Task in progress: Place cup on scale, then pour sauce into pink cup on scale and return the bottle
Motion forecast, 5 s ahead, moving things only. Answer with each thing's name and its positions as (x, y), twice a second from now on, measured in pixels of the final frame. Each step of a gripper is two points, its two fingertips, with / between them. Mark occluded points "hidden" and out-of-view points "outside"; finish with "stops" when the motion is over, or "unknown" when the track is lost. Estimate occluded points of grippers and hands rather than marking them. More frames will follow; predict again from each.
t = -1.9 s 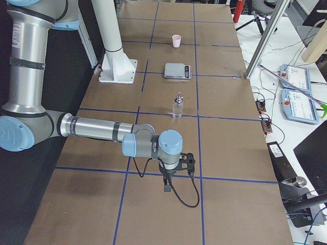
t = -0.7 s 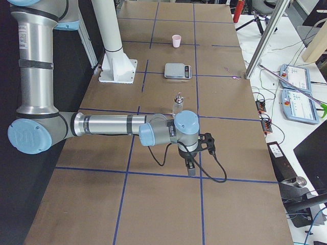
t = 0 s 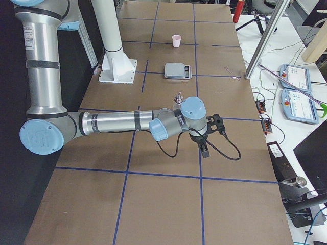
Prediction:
pink cup: (176, 41) (176, 41) (176, 41) (176, 41) (176, 41) (176, 41) (176, 41) (177, 47) (177, 53) (177, 59) (178, 64)
right gripper: (206, 157)/(205, 153) (205, 153)/(205, 150) (204, 150)/(204, 146) (204, 150)/(204, 146) (204, 150)/(204, 146) (204, 150)/(204, 147) (204, 151)/(203, 147) (203, 151)/(203, 148) stops
left gripper: outside outside (189, 26)/(192, 22) (185, 30)/(187, 27) (180, 34)/(182, 31) (178, 36)/(179, 34) (176, 37)/(177, 35) (176, 43)/(177, 41) (177, 49)/(178, 48) (177, 55)/(178, 54) (177, 60)/(178, 58)

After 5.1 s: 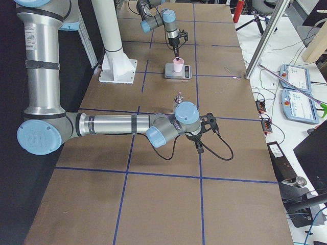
right gripper: (201, 153)/(201, 149) (201, 152)/(201, 149) (201, 152)/(200, 148) (198, 140)/(197, 136) (191, 125)/(191, 121) (178, 108)/(180, 102) (172, 109)/(175, 104) (167, 109)/(171, 106) (166, 110)/(170, 108) (169, 112)/(173, 109) (172, 113)/(176, 107)
left gripper: (177, 61)/(178, 59) (175, 50)/(178, 46) (173, 39)/(177, 33) outside outside outside outside outside outside outside outside

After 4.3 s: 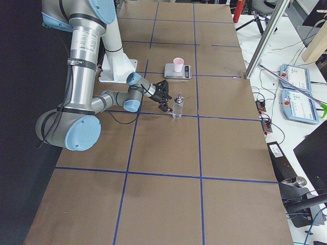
clear glass bottle with metal spout: (178, 107) (178, 107) (178, 107) (178, 107) (178, 107) (178, 107) (179, 106) (179, 105) (183, 97) (187, 90) (190, 82)
right gripper: (167, 112)/(172, 109) (170, 113)/(174, 108) (174, 114)/(177, 106) (177, 115)/(179, 105) (178, 114)/(180, 104) (179, 113)/(181, 104) (180, 111)/(182, 103) (181, 109)/(183, 103) (186, 101)/(187, 95) (190, 93)/(190, 87) (194, 84)/(194, 79)

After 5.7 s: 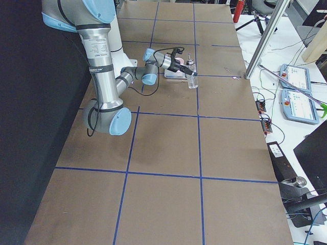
clear glass bottle with metal spout: (192, 74) (190, 74) (189, 74) (190, 73) (190, 72) (190, 71) (189, 70) (188, 69) stops
right gripper: (196, 75)/(193, 70) (191, 74)/(193, 69) (185, 73)/(193, 67) (186, 74)/(194, 66) (187, 75)/(194, 65) (187, 75)/(194, 65) (185, 74)/(193, 63) (184, 72)/(191, 62) stops

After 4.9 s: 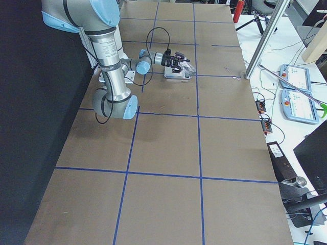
clear glass bottle with metal spout: (187, 68) (187, 67) (187, 67) (187, 68) (186, 69) (185, 71) (183, 72) (181, 81) (180, 91) (179, 97) (178, 100)
right gripper: (182, 71)/(190, 61) (182, 71)/(190, 60) (182, 70)/(190, 60) (183, 70)/(190, 60) (184, 71)/(190, 63) (185, 73)/(188, 66) (186, 75)/(186, 69) (184, 85)/(185, 79) (183, 95)/(184, 89) (182, 102)/(183, 96) (181, 104)/(182, 98)

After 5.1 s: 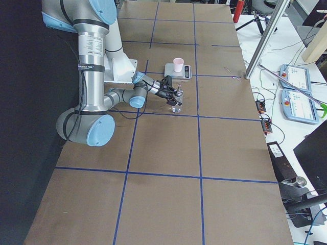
right gripper: (180, 105)/(182, 99) (180, 106)/(182, 98) (179, 106)/(181, 98) (178, 106)/(179, 96) (174, 106)/(174, 96) (167, 108)/(166, 96) (169, 116)/(168, 107) (173, 126)/(172, 119) (173, 141)/(173, 135) (171, 159)/(171, 154) (170, 173)/(170, 168)

